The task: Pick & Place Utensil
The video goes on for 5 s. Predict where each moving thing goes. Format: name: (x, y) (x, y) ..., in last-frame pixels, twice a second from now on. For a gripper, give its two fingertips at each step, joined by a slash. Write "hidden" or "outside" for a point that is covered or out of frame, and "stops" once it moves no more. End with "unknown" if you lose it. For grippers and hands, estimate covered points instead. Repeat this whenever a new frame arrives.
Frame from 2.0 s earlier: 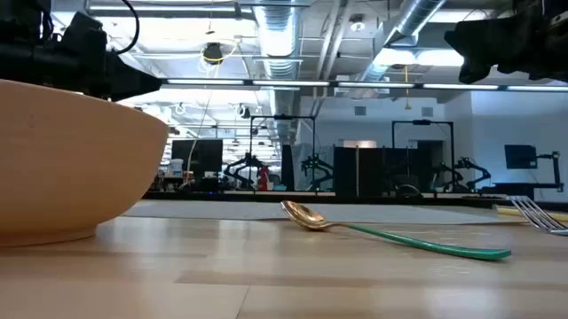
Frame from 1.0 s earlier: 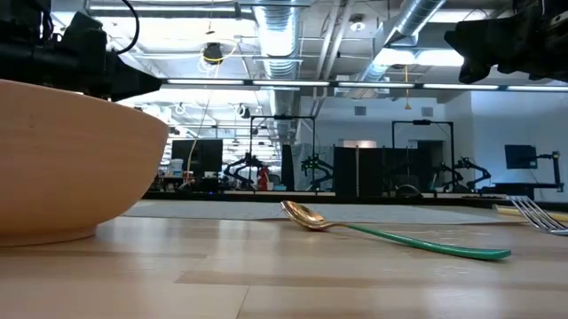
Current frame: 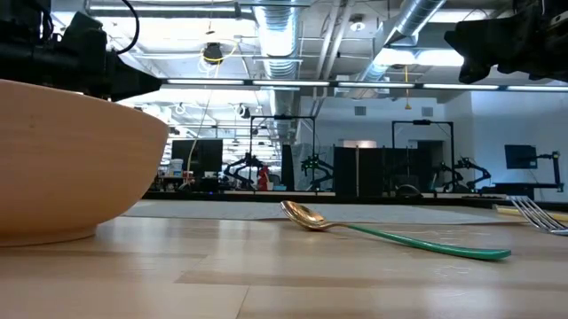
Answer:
right gripper: (446, 33)/(444, 38) (446, 33)/(444, 38) (446, 33)/(444, 38) (446, 33)/(444, 38) (446, 33)/(444, 38) (446, 33)/(444, 38) (446, 33)/(444, 38) (446, 33)/(444, 38) (446, 33)/(444, 38) (446, 24)/(443, 29) (423, 13)/(421, 19)

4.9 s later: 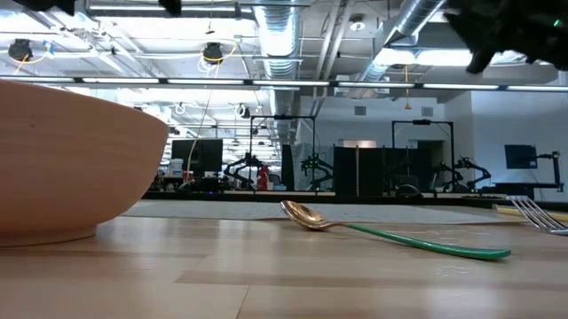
pink bowl: (35, 161) (35, 161) (35, 161) (35, 161) (35, 161) (52, 120) (210, 88) (280, 147) (288, 174) (308, 182) (308, 183)
left gripper: outside (234, 17)/(241, 14) (157, 91)/(179, 71) (148, 111)/(176, 91) (146, 129)/(172, 113) (156, 89)/(172, 79) (206, 75)/(216, 68) (264, 138)/(271, 133) (272, 172)/(280, 166) (276, 159)/(285, 154) (267, 67)/(274, 62)
right gripper: (446, 12)/(443, 18) (332, 18)/(333, 25) (309, 35)/(312, 45) (308, 35)/(311, 46) (307, 34)/(311, 46) (307, 34)/(311, 45) (306, 25)/(310, 37) (332, 51)/(337, 58) (337, 58)/(342, 64) stops

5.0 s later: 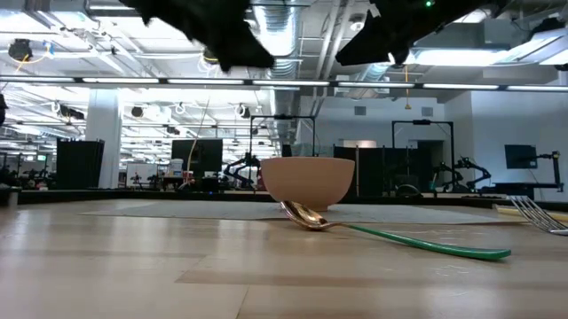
fork with orange handle: (559, 222) (559, 222) (559, 222) (559, 222) (559, 222) (519, 174) (468, 113) (416, 72) (357, 113) (335, 133) (335, 151)
left gripper: (267, 67)/(274, 62) (233, 59)/(238, 54) (206, 53)/(209, 47) (212, 41)/(214, 36) (214, 37)/(216, 32) (214, 36)/(217, 30) (214, 34)/(217, 28) (215, 32)/(217, 27) (215, 33)/(217, 27) (214, 35)/(217, 30) (214, 37)/(217, 32)
right gripper: (335, 58)/(340, 65) (401, 43)/(399, 47) (492, 60)/(493, 58) outside outside outside outside (412, 70)/(420, 68) (359, 111)/(366, 108) (338, 130)/(345, 127) (334, 135)/(344, 137)

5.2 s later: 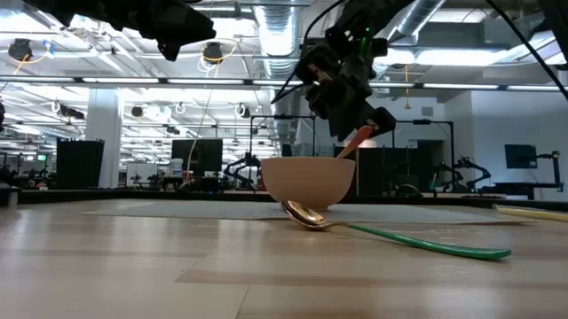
gold spoon with green handle: (390, 235) (390, 235) (390, 235) (390, 235) (390, 235) (390, 234) (386, 232) (379, 203) (364, 100) (361, 114) (340, 147)
left gripper: (214, 37)/(217, 32) (214, 37)/(217, 32) (213, 40)/(216, 35) (213, 43)/(216, 38) (213, 49)/(216, 43) (213, 56)/(217, 50) (214, 64)/(218, 58) (215, 70)/(218, 64) stops
right gripper: (332, 136)/(343, 142) (314, 54)/(343, 53) (398, 49)/(416, 53) (481, 44)/(489, 52) (429, 126)/(421, 129) (360, 213)/(340, 208) (365, 226)/(352, 219) (366, 210)/(358, 203) (354, 107)/(347, 102) (357, 121)/(352, 118) (335, 152)/(330, 149)

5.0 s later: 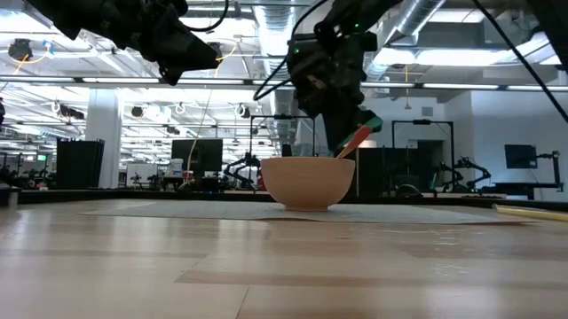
gold spoon with green handle: (340, 147) (334, 169) stops
amber drinking glass: hidden hidden hidden hidden hidden hidden hidden hidden hidden (155, 109) (191, 147)
left gripper: (217, 68)/(220, 62) (217, 68)/(220, 62) (224, 20)/(227, 15) outside outside outside outside outside outside (127, 73)/(135, 67) (171, 125)/(177, 121)
right gripper: (335, 152)/(330, 149) (335, 154)/(323, 149) (338, 77)/(329, 73) (349, 29)/(347, 39) (344, 10)/(343, 17) (339, 21)/(337, 28) (339, 22)/(337, 29) (339, 22)/(337, 29) (338, 21)/(337, 29) (336, 19)/(336, 27) (333, 24)/(333, 32)

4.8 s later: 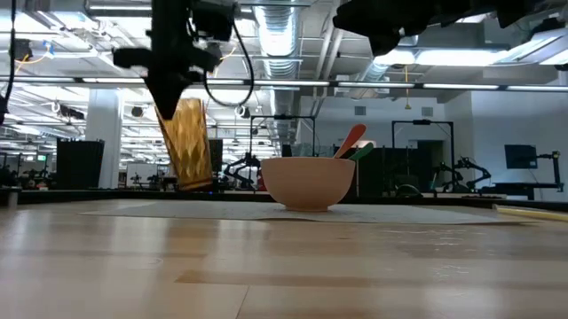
amber drinking glass: (186, 144) (199, 153) (213, 159) stops
left gripper: (166, 121)/(172, 117) (178, 132)/(184, 128) (190, 138)/(196, 135) (202, 138)/(209, 136) (205, 133)/(217, 130) (209, 77)/(217, 73) (197, 24)/(203, 21) (200, 49)/(204, 44) (197, 65)/(201, 60) stops
right gripper: (334, 19)/(334, 26) (332, 33)/(333, 41) (331, 42)/(332, 50) (332, 42)/(333, 50) (332, 42)/(333, 50) (334, 54)/(334, 64) (360, 82)/(361, 89) (451, 88)/(444, 82) (524, 148)/(506, 151) (507, 159)/(487, 161) (520, 185)/(496, 190)

